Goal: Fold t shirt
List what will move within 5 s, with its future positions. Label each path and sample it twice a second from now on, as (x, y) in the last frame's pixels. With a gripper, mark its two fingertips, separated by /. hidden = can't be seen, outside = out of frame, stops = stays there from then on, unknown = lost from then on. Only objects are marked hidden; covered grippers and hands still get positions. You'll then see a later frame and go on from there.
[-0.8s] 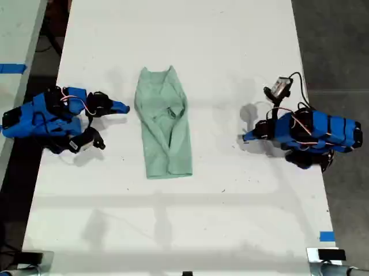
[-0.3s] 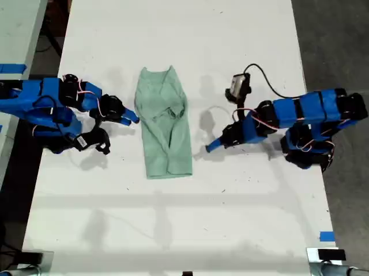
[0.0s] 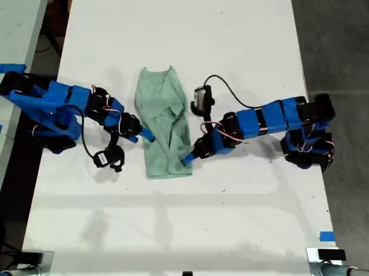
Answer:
mint green t-shirt: (164, 122) (164, 124) (165, 128) (167, 133) (171, 125) (171, 117) stops
robot's left gripper: (145, 140)/(154, 140) (151, 165)/(160, 166) (163, 174)/(163, 174) (159, 184)/(159, 184) (164, 130)/(165, 130) (150, 68)/(162, 67) (136, 66)/(144, 62) (123, 125)/(124, 125) (127, 136)/(128, 135) stops
robot's right gripper: (199, 154)/(187, 157) (198, 159)/(185, 163) (192, 158)/(183, 161) (185, 180)/(184, 180) (181, 133)/(180, 133) (201, 75)/(184, 76) (225, 82)/(217, 82) (250, 139)/(246, 140) (250, 151)/(248, 152) stops

